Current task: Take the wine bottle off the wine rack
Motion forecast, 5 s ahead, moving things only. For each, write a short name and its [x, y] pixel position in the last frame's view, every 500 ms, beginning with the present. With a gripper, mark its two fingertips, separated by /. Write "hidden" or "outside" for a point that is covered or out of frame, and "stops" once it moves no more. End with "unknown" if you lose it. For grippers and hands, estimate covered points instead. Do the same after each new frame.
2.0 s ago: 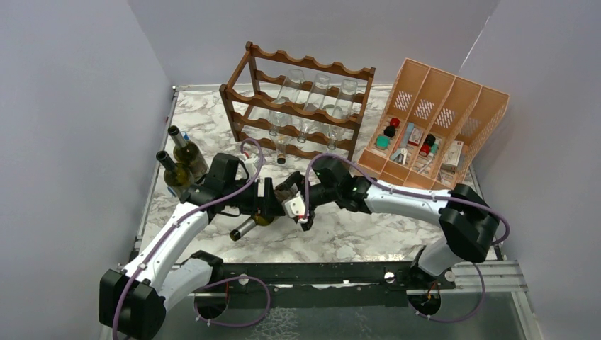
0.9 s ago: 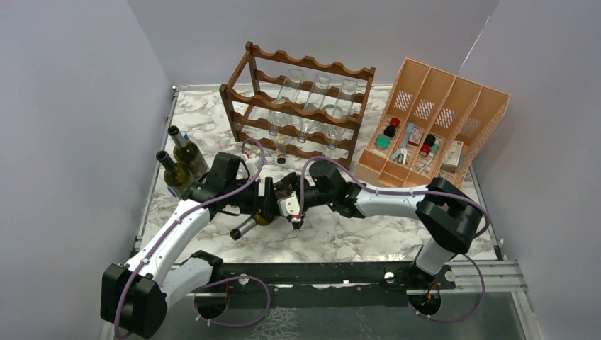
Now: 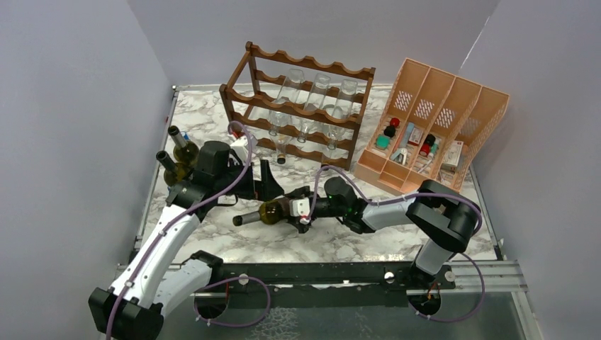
green wine bottle: [279, 210] [284, 200] [290, 194] [293, 193] [293, 192] [288, 186] [262, 156] [238, 143] [217, 136] [203, 132] [199, 130]
robot's left gripper: [262, 187]/[284, 191] [230, 157]/[257, 159] [244, 177]/[263, 173] [266, 177]/[276, 174] [271, 171]/[277, 170] [266, 161]/[272, 161] [250, 129]/[259, 130] [215, 109]/[225, 108] [196, 104]/[205, 103] [189, 107]/[198, 106] [188, 109]/[196, 107]
robot's right gripper: [284, 220]/[282, 197] [289, 214]/[293, 191] [291, 206]/[299, 185] [291, 206]/[300, 185] [292, 205]/[301, 184] [291, 202]/[304, 175] [308, 195]/[326, 174] [315, 180]/[338, 166] [321, 173]/[348, 163] stops

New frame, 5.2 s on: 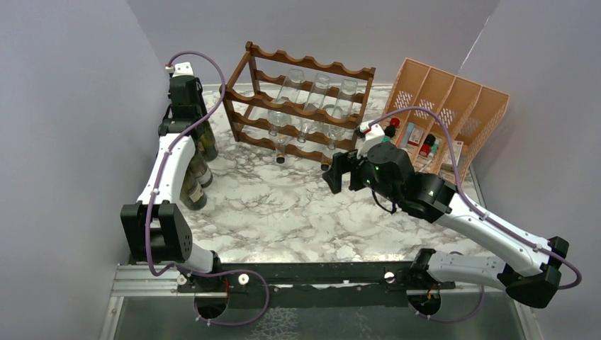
robot's left gripper: [187, 110]/[196, 108] [178, 106]/[199, 101] [167, 85]/[197, 77] [252, 105]/[276, 106] [288, 158]/[310, 164] [295, 145]/[313, 149] [294, 139]/[312, 143] [295, 136]/[309, 139] stops
robot's right gripper: [325, 174]/[352, 165] [328, 171]/[356, 163] [329, 173]/[357, 165] [329, 175]/[357, 166] [331, 173]/[359, 164] [336, 172]/[364, 164] [344, 172]/[372, 165] [346, 172]/[374, 165] stops

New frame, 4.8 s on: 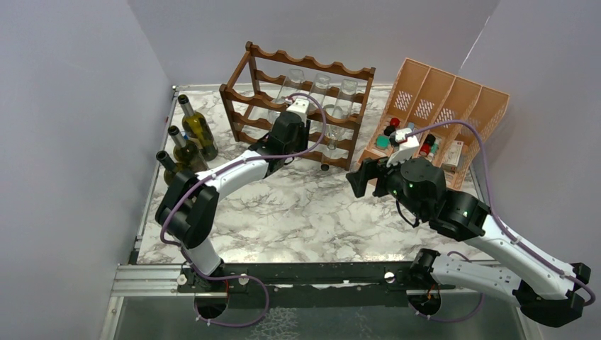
clear glass bottle: [314, 104] [314, 105] [313, 108] [311, 113] [309, 117] [307, 121] [304, 127] [302, 130] [301, 131] [300, 142] [299, 156]
robot's left gripper: [298, 135]/[306, 137] [296, 138]/[304, 140] [293, 143]/[301, 145] [287, 155]/[295, 157] [284, 157]/[293, 159] [281, 157]/[289, 159] [279, 159]/[287, 161] [277, 160]/[286, 163] [276, 160]/[285, 162] [260, 152]/[282, 157] [236, 124]/[264, 131]
robot's right gripper: [349, 173]/[377, 166] [348, 173]/[377, 166] [346, 174]/[374, 167] [339, 176]/[367, 164] [316, 181]/[333, 154] [302, 159]/[311, 131] [291, 158]/[294, 133] [287, 148]/[290, 129] [288, 145]/[290, 130] [286, 150]/[289, 135] [285, 165]/[290, 146]

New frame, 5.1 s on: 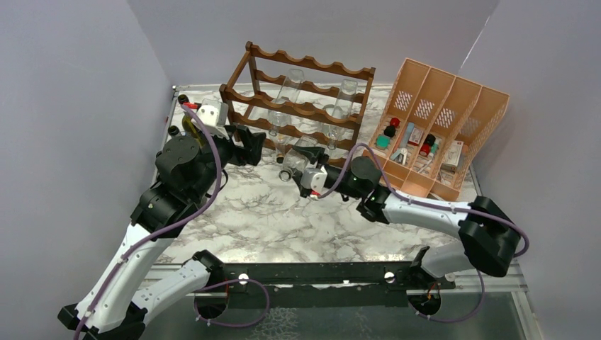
clear glass bottle: [299, 159] [311, 174] [323, 190] [327, 199] [328, 200] [327, 199] [295, 178] [244, 147] [223, 138] [220, 134] [220, 134]
robot's left gripper: [236, 126]/[264, 132] [247, 130]/[273, 138] [288, 151]/[306, 160] [318, 160]/[335, 172] [328, 165]/[341, 175] [331, 170]/[339, 176] [307, 154]/[316, 159] [238, 119]/[248, 121] [208, 111]/[218, 111] stops
robot's right gripper: [285, 167]/[291, 148] [298, 179]/[306, 159] [309, 193]/[320, 180] [314, 193]/[326, 182] [317, 193]/[329, 182] [318, 193]/[330, 182] [318, 198]/[338, 180] [330, 188]/[352, 178] [321, 180]/[348, 175] [328, 183]/[354, 175] [329, 183]/[356, 174]

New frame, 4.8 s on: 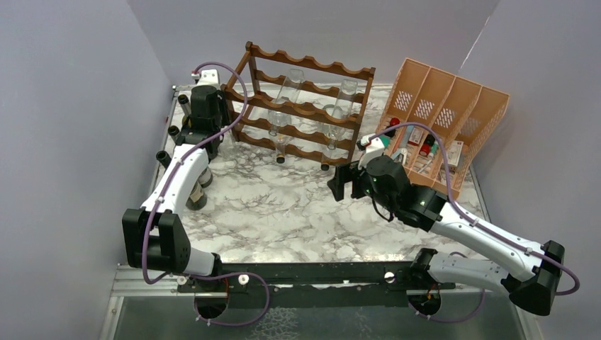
robot's left gripper: [211, 111]/[220, 110] [201, 109]/[226, 105] [228, 105]/[255, 106] [276, 148]/[296, 152] [269, 141]/[288, 138] [266, 133]/[281, 129] [270, 137]/[283, 132] [272, 133]/[282, 128] [274, 132]/[284, 127] [276, 131]/[281, 128] [271, 131]/[276, 129]
robot's right gripper: [329, 181]/[356, 173] [329, 181]/[355, 171] [333, 180]/[359, 166] [342, 172]/[369, 155] [352, 173]/[380, 156] [361, 174]/[389, 157] [355, 180]/[381, 161] [353, 183]/[377, 162] [353, 183]/[377, 162] [353, 183]/[377, 163] [346, 185]/[370, 165]

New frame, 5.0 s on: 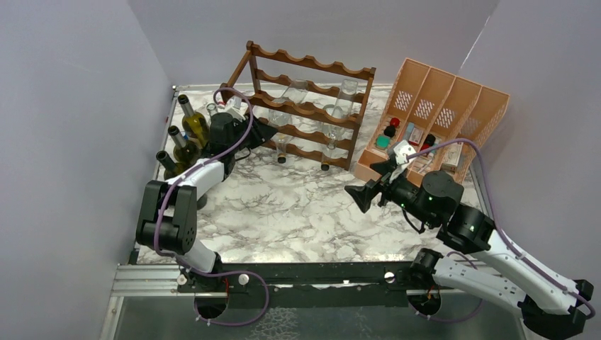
clear glass bottle: [286, 105] [283, 112] [279, 116] [276, 120] [275, 122] [274, 123] [274, 125] [274, 134] [275, 153] [281, 178] [280, 179]
robot's left gripper: [271, 132]/[276, 129] [266, 141]/[271, 139] [264, 146]/[269, 143] [264, 149]/[269, 146] [263, 150]/[269, 147] [262, 149]/[267, 147] [253, 140]/[271, 136] [233, 119]/[257, 121] [230, 124]/[255, 126] [240, 140]/[263, 141] [243, 142]/[265, 143]
robot's right gripper: [346, 185]/[370, 165] [338, 187]/[361, 167] [310, 177]/[326, 150] [273, 157]/[281, 129] [268, 149]/[271, 124] [264, 140]/[265, 125] [264, 143]/[266, 127] [265, 146]/[269, 126] [268, 169]/[273, 152] [275, 181]/[281, 167] [275, 186]/[286, 162]

